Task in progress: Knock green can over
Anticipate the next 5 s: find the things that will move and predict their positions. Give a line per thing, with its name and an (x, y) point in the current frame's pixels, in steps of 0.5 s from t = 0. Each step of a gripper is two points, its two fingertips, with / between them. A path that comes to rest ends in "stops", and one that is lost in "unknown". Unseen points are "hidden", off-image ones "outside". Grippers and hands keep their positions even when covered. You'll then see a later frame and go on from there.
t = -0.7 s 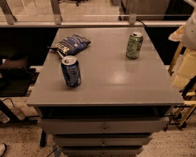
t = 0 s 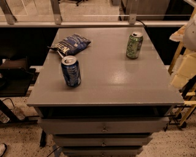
robot gripper: (171, 87)/(170, 38) (167, 89)/(178, 48) (165, 86)/(181, 48) (161, 81)/(181, 44) (155, 70)/(175, 36) (148, 58)/(169, 31) (143, 56)/(164, 34) (138, 54)/(158, 36) (133, 54)/(153, 35) (128, 54)/(147, 34) (127, 51)/(142, 35)

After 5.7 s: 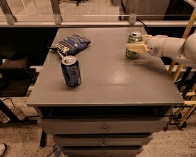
green can: (134, 45) (135, 37) (136, 35) (135, 37) (134, 46) (133, 53) (132, 59) (131, 60) (130, 61) (130, 61) (129, 59)
robot gripper: (127, 47)/(134, 39) (129, 41)/(135, 30) (130, 40)/(133, 27) (131, 45)/(129, 30) (132, 55)/(126, 40) (134, 61)/(125, 48) (132, 67)/(124, 54) (131, 68)/(123, 55) (130, 69)/(123, 55) (131, 70)/(121, 55) (137, 71)/(120, 49)

